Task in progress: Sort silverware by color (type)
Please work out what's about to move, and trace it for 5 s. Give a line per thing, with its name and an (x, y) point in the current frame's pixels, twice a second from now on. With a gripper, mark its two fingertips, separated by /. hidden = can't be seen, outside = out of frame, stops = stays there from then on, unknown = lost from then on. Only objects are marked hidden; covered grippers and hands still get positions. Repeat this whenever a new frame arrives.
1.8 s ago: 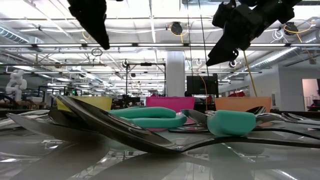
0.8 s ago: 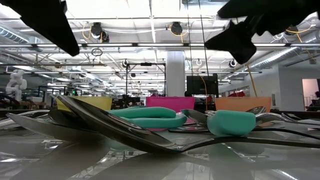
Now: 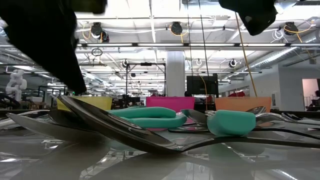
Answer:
robot's left gripper: (86, 93)/(87, 95) (76, 98)/(72, 99) (63, 87)/(59, 80) (111, 1)/outside outside (117, 13)/outside (119, 58)/(130, 51) (97, 69)/(110, 63) (103, 92)/(109, 91) (94, 95)/(98, 96) (95, 94)/(102, 97)
robot's right gripper: outside/(222, 5) (252, 36)/(224, 41) outside/(213, 15) outside outside outside outside outside outside outside outside

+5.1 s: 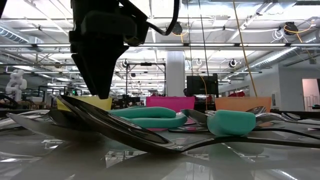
teal-handled spoon: (94, 114) (94, 114) (94, 114) (94, 114) (93, 116) (94, 114) (94, 112) (99, 104) (118, 71) (139, 39) (160, 6)
robot's left gripper: (95, 94)/(103, 97) (87, 90)/(91, 89) (73, 114)/(74, 117) (75, 125)/(74, 128) (76, 127)/(75, 129) (82, 126)/(82, 128) (83, 126)/(83, 127) (95, 112)/(95, 113) (120, 78)/(121, 78) (143, 48)/(145, 47) (166, 12)/(168, 11)

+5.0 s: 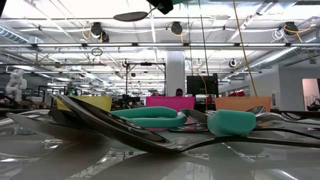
teal-handled spoon: (160, 6) (153, 5) (149, 3) hidden hidden hidden (146, 15) (137, 32) (126, 48) (110, 63) (98, 78)
robot's left gripper: (166, 12)/(168, 11) (157, 9)/(159, 8) (155, 6)/(156, 4) outside outside outside (144, 17)/(143, 16) (137, 37)/(137, 37) (126, 52)/(126, 52) (110, 66)/(111, 66) (93, 81)/(93, 81)

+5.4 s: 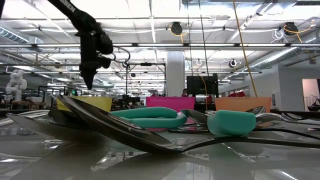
robot's left gripper: (89, 90)/(89, 90) (87, 95)/(87, 95) (86, 104)/(86, 104) (88, 108)/(88, 108) (88, 108)/(88, 108) (80, 107)/(83, 107) (91, 86)/(94, 86) (109, 62)/(112, 60) (120, 51)/(125, 47) (124, 37)/(131, 31) (121, 18)/(129, 8)
robot's right gripper: outside outside outside outside outside outside outside outside outside outside/(259, 5) outside/(272, 5)

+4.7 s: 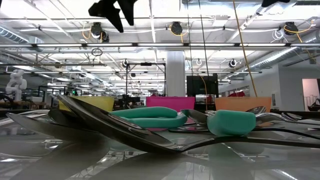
teal-handled utensil: (98, 115) (98, 115) (98, 115) (98, 115) (98, 115) (98, 115) (98, 115) (96, 115) (100, 99) (122, 64) (136, 43)
robot's left gripper: (122, 32)/(131, 25) (127, 10)/outside (156, 16)/outside (159, 42)/(174, 27) (151, 65)/(172, 52) (138, 88)/(157, 80) (130, 100)/(148, 94) (124, 118)/(140, 117) (126, 116)/(133, 115) (145, 80)/(152, 77) (194, 19)/(200, 13)
robot's right gripper: outside/(265, 8) outside/(276, 2) outside/(311, 21) outside outside outside outside outside outside outside outside

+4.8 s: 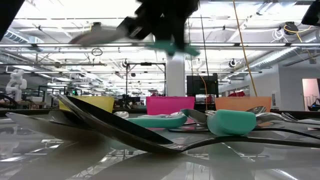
robot's left gripper: (173, 50)/(179, 46) outside outside outside outside outside outside outside outside outside outside

